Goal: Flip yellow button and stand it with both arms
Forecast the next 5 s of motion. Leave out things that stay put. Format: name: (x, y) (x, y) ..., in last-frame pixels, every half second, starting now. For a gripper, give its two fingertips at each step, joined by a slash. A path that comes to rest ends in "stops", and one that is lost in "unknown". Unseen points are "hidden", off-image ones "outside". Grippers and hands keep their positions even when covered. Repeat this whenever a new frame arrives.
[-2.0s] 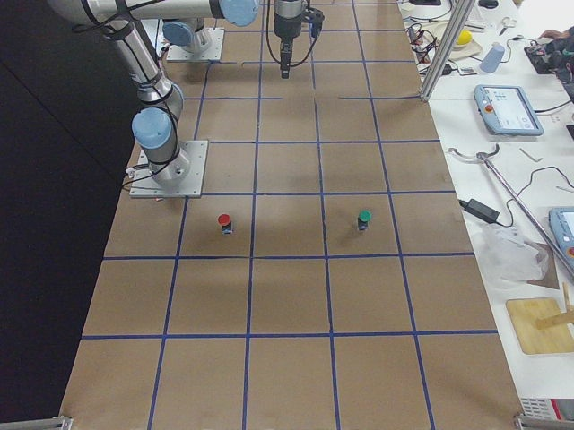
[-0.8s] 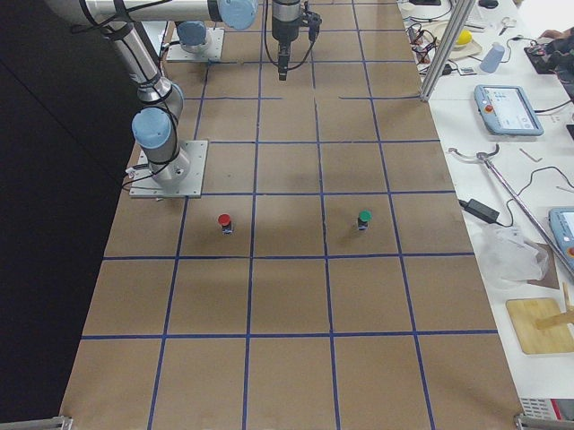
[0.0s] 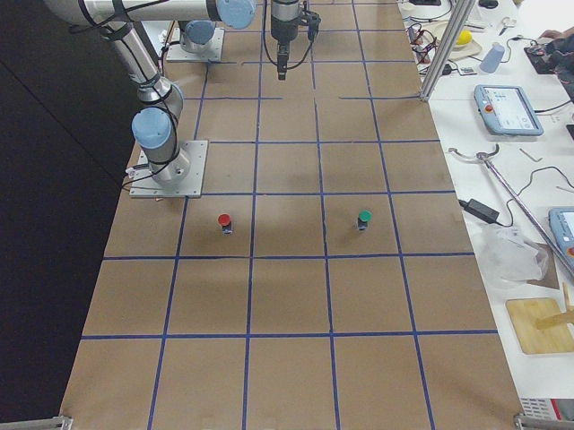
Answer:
robot's left gripper: outside outside (308, 6)/(291, 7) (306, 9)/(291, 10) (303, 9)/(295, 9) (301, 18)/(294, 18) (300, 31)/(294, 29) (303, 41)/(297, 35) (306, 49)/(300, 42) (302, 49)/(296, 41) (301, 48)/(294, 39)
robot's right gripper: (284, 62)/(282, 80) (280, 61)/(278, 79) (279, 60)/(277, 78) (277, 67)/(274, 85) (276, 68)/(273, 86) (277, 68)/(274, 86) (280, 66)/(276, 84) (289, 53)/(279, 75) (295, 38)/(283, 62) (303, 35)/(289, 60) (306, 36)/(292, 61)

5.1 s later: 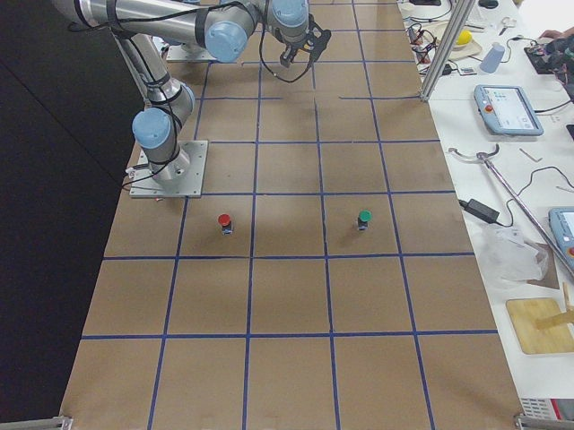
yellow push button: hidden hidden hidden hidden hidden hidden hidden (281, 88) (277, 115) (278, 147) (283, 173)
robot's left gripper: (301, 48)/(294, 39) (302, 47)/(295, 38) (302, 46)/(295, 38) (302, 46)/(295, 37) (304, 47)/(292, 31) (305, 43)/(290, 21) (305, 37)/(289, 16) (301, 24)/(286, 6) (296, 8)/(285, 2) outside outside
robot's right gripper: (306, 36)/(291, 60) (307, 32)/(293, 57) (306, 35)/(293, 57) (303, 41)/(296, 52) (303, 40)/(296, 51) (304, 43)/(297, 54) (299, 55)/(294, 66) (287, 71)/(289, 82) (280, 103)/(287, 112) (274, 142)/(284, 149) (280, 167)/(292, 170)

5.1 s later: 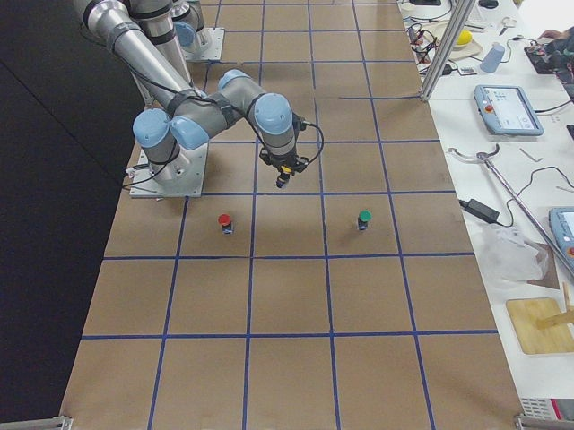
yellow push button: (283, 176) (286, 197) (288, 212) (288, 215) stops
robot's right gripper: (281, 170)/(293, 173) (284, 192)/(296, 194) (284, 206)/(296, 207) (281, 212)/(293, 214) (281, 210)/(302, 213) (281, 207)/(307, 214) (275, 188)/(297, 204) (267, 159)/(277, 184) (275, 130)/(272, 155) (287, 89)/(279, 110) (283, 69)/(277, 87)

